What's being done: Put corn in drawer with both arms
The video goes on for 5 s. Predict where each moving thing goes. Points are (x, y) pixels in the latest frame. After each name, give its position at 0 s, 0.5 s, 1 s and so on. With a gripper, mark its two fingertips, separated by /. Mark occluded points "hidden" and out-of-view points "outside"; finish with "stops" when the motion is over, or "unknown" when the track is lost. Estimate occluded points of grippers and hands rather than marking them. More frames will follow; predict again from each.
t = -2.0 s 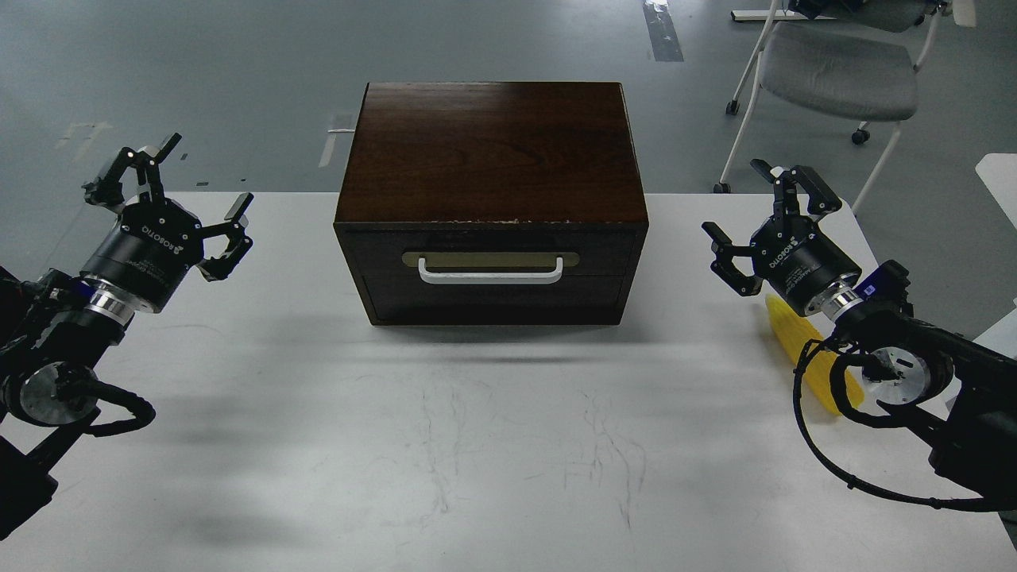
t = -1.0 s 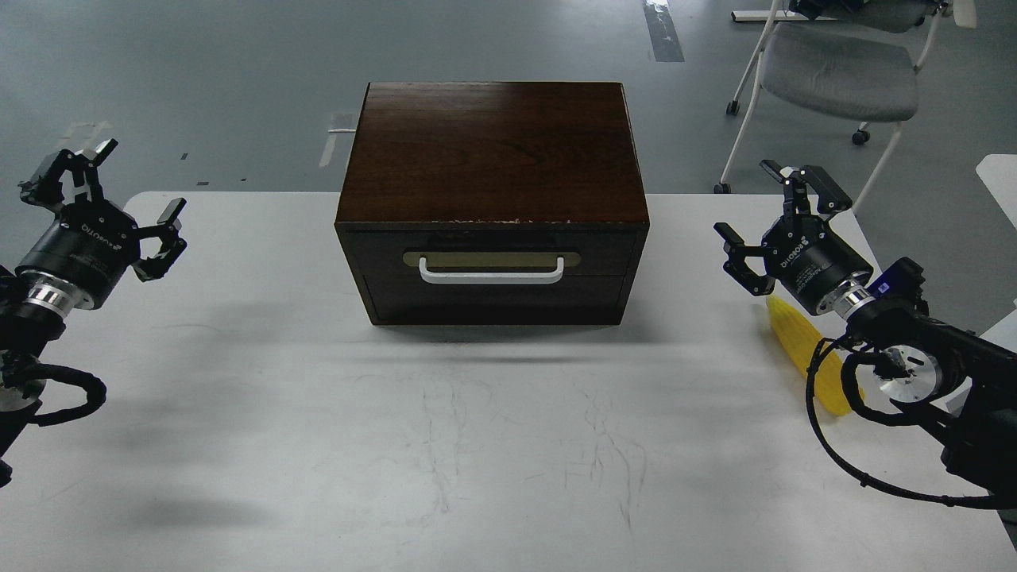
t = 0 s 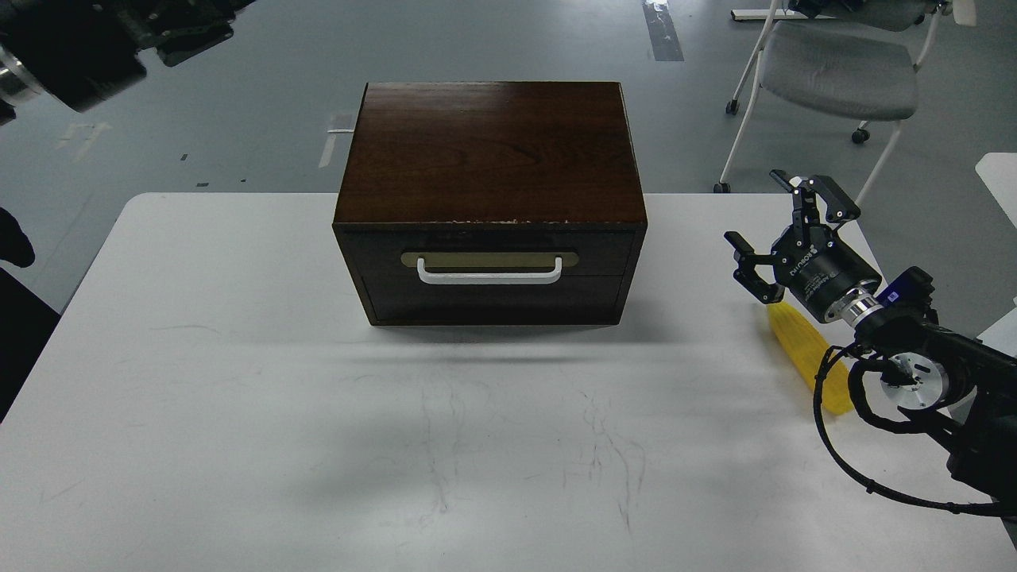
wooden drawer with white handle: (491, 251) (491, 251) (491, 251) (491, 251) (491, 251) (491, 251) (491, 251) (491, 252) (492, 252) (492, 264) (491, 280)
robot's left gripper: outside (484, 199)/(449, 130) (512, 318)/(510, 237) (498, 318)/(494, 243) (507, 327)/(503, 254) (492, 336)/(487, 266) (490, 332)/(485, 262) (485, 340)/(480, 271) (483, 353)/(481, 284) (497, 386)/(502, 312) (482, 420)/(492, 343)
robot's right gripper: (776, 175)/(732, 231) (783, 177)/(739, 233) (790, 186)/(747, 241) (792, 185)/(748, 240) (794, 184)/(750, 239) (795, 185)/(751, 240) (795, 188)/(751, 243) stops

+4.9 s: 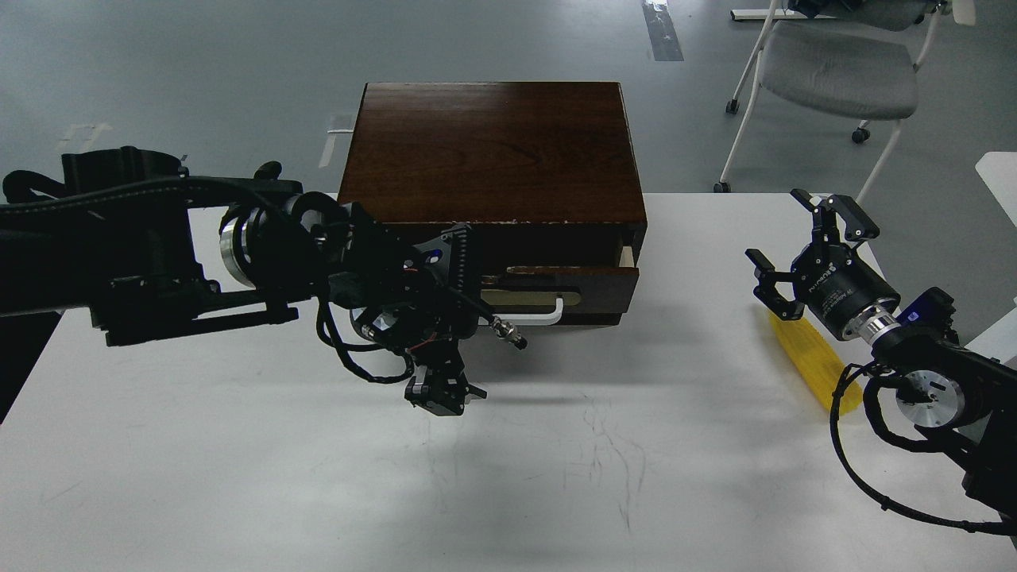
wooden drawer with white handle: (491, 275) (493, 292) stops
robot's left gripper: (480, 406)/(488, 330) (489, 441)/(502, 362) (493, 443)/(507, 364) (497, 408)/(511, 328) (610, 299)/(584, 222) outside (234, 39)/(287, 114) (223, 55)/(281, 123) (230, 68)/(287, 135) stops
robot's right gripper: (797, 195)/(753, 249) (797, 195)/(754, 249) (797, 195)/(754, 249) (799, 196)/(755, 250) (802, 200)/(758, 254) (811, 204)/(768, 258) (859, 193)/(813, 249) (925, 200)/(934, 252) (866, 332)/(916, 345) (807, 338)/(855, 340) (792, 356)/(837, 355)

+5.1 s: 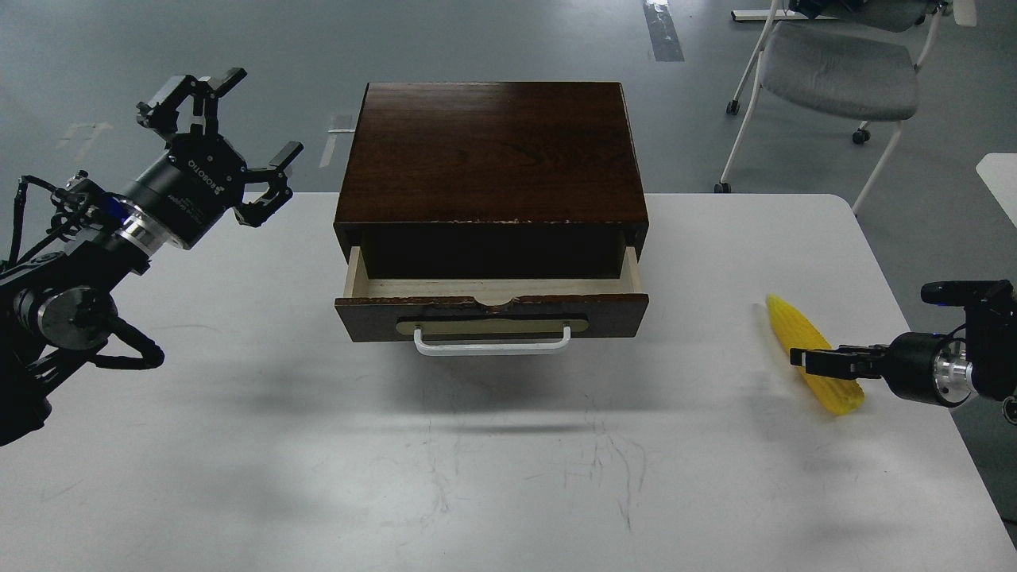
yellow corn cob: (814, 354) (811, 345) (750, 165) (559, 121) (438, 211) (455, 241) (481, 255) (483, 256) (494, 274) (497, 282) (497, 284)
robot's right gripper: (793, 357)/(835, 355) (807, 366)/(809, 366) (773, 198)/(776, 197) (570, 131)/(573, 127) (458, 232)/(458, 226) (491, 261)/(492, 242) (510, 285)/(514, 247) (510, 286)/(514, 245) (507, 290)/(512, 243) (503, 288)/(509, 241) (464, 185)/(503, 124)

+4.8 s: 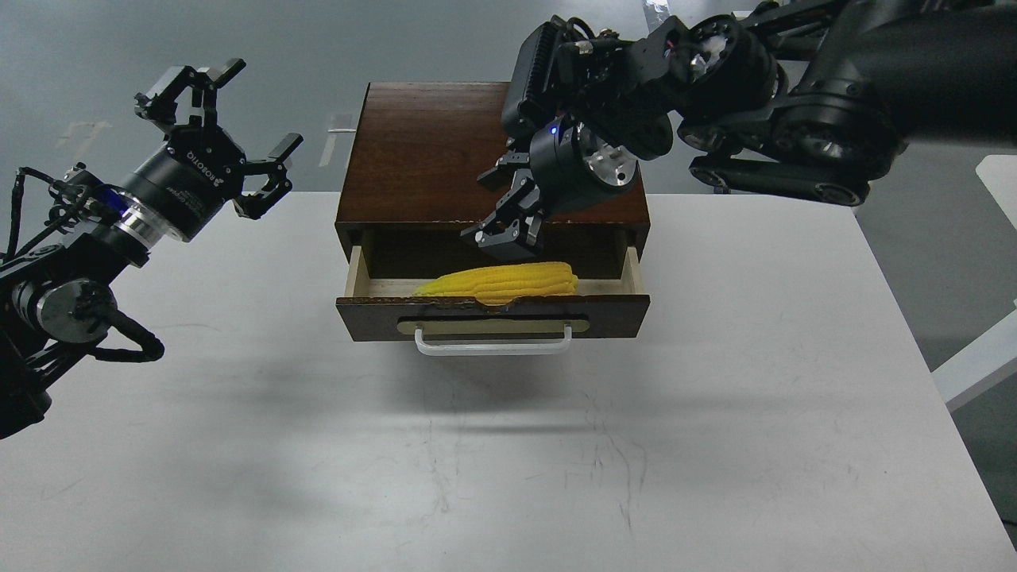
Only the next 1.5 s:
robot's left gripper: (229, 57)/(287, 125) (239, 61)/(296, 129) (255, 72)/(311, 138) (258, 99)/(315, 160)
robot's right gripper: (473, 250)/(494, 179) (540, 12)/(585, 32) (774, 49)/(766, 108) (763, 126)/(728, 187)

